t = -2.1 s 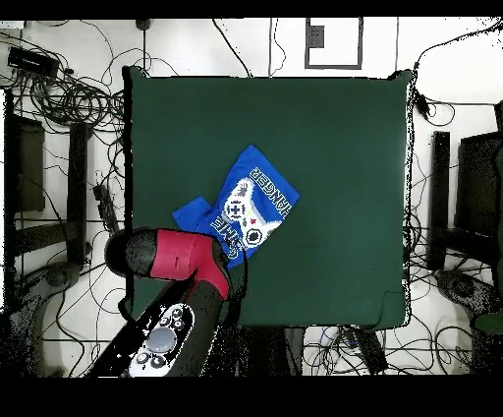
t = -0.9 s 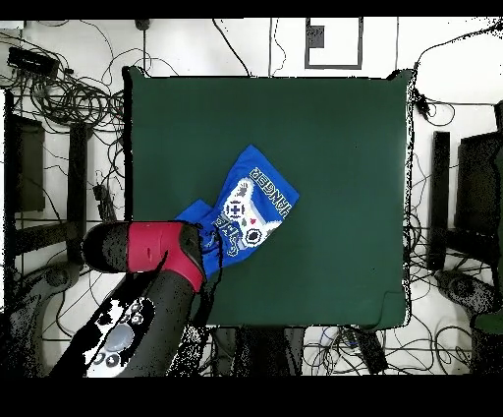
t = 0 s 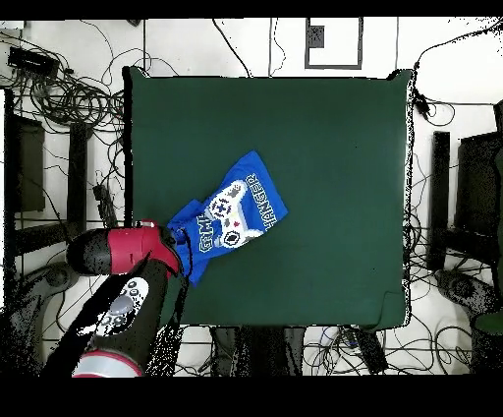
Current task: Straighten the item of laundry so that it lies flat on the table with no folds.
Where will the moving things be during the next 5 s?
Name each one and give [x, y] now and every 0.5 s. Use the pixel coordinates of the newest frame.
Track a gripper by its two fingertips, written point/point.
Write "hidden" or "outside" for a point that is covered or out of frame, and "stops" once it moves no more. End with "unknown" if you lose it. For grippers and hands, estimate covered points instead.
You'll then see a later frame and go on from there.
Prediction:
gripper: [166, 239]/[166, 239] [161, 235]/[161, 235] [159, 223]/[159, 223] [158, 202]/[158, 217] [157, 203]/[157, 217] [156, 219]/[155, 236] [153, 223]/[152, 241] [163, 226]/[162, 244] [170, 233]/[170, 249] [174, 247]/[174, 263] [187, 260]/[187, 276]

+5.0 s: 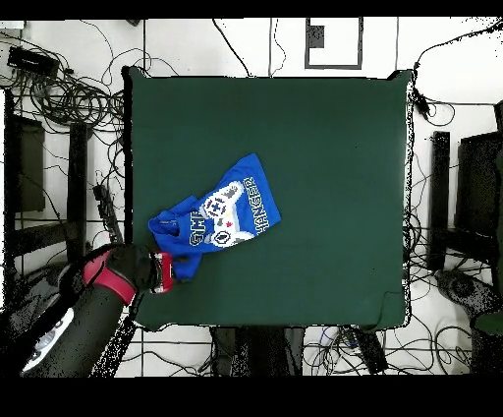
blue printed T-shirt: [217, 216] [217, 216] [217, 215] [217, 213] [217, 213] [217, 217] [219, 227] [221, 236] [220, 247] [215, 268] [216, 264]
gripper: [190, 262]/[190, 277] [195, 261]/[196, 276] [182, 255]/[182, 269] [171, 254]/[171, 254] [172, 250]/[172, 250] [181, 272]/[181, 272] [194, 301]/[194, 301] [215, 312]/[215, 312] [215, 327]/[215, 327] [199, 348]/[199, 348] [191, 301]/[191, 301]

